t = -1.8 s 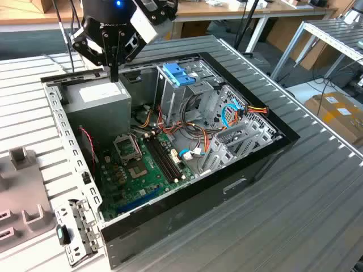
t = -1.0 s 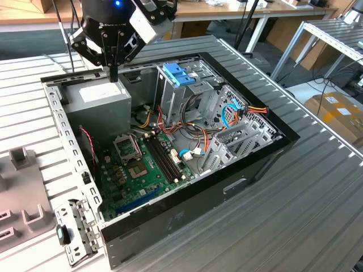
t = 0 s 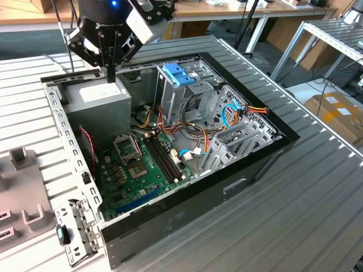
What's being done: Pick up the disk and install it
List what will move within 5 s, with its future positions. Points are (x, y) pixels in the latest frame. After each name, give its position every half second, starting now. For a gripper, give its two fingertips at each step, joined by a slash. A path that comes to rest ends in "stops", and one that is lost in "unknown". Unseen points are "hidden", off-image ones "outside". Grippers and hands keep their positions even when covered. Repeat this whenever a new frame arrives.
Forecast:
gripper: (113, 83)/(113, 83) (110, 84)/(109, 84) (106, 84)/(106, 84) (103, 85)/(103, 85) (99, 86)/(99, 86) (96, 87)/(96, 87) (94, 87)/(94, 87) (92, 87)/(92, 88) (88, 88)/(88, 88) (84, 89)/(84, 89) (80, 90)/(79, 90)

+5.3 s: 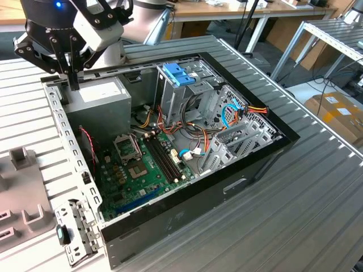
gripper: (78, 91)/(77, 91) (74, 92)/(73, 92) (69, 93)/(68, 93) (64, 94)/(64, 94) (59, 95)/(58, 95) (54, 96)/(54, 96) (49, 97)/(48, 97) (43, 99)/(42, 99) (36, 100)/(36, 100) (32, 101)/(32, 101) (27, 102)/(27, 102)

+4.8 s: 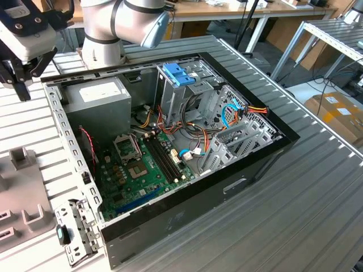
gripper: (29, 102)/(29, 102) (24, 103)/(24, 103) (17, 104)/(17, 105) (12, 106)/(11, 106) (8, 107)/(7, 107) (3, 108)/(3, 108) outside outside outside outside outside

